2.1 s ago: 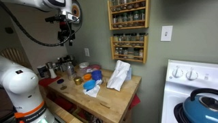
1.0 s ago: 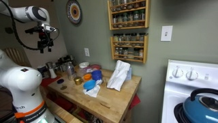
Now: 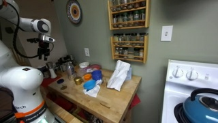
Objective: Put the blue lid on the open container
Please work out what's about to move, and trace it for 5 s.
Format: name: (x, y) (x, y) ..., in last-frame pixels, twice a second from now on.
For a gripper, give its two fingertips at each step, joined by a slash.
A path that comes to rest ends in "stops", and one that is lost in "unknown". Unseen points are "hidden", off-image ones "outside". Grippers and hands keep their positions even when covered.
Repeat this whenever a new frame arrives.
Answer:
gripper: (46, 60)/(41, 59) (49, 67)/(45, 65) (51, 69)/(47, 67) (56, 75)/(52, 72) (58, 79)/(53, 77) (59, 81)/(54, 79) (61, 81)/(57, 79) (61, 82)/(58, 80) (61, 81)/(57, 79) (61, 82)/(58, 80) (60, 82)/(58, 81)

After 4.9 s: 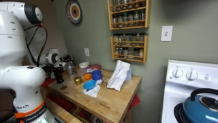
dark blue round lid: (60, 81) (58, 77) (59, 70) (61, 63) (65, 62) (67, 62) stops
gripper: (61, 82)/(58, 81) (59, 78)/(55, 77) (58, 69)/(54, 68) (62, 62)/(58, 61) (67, 62)/(64, 61) (69, 63)/(66, 62) stops

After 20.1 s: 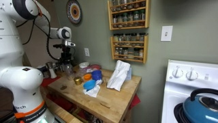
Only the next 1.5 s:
gripper: (68, 63)/(64, 63) (69, 63)/(64, 62) (68, 58)/(63, 58) (65, 53)/(59, 52)

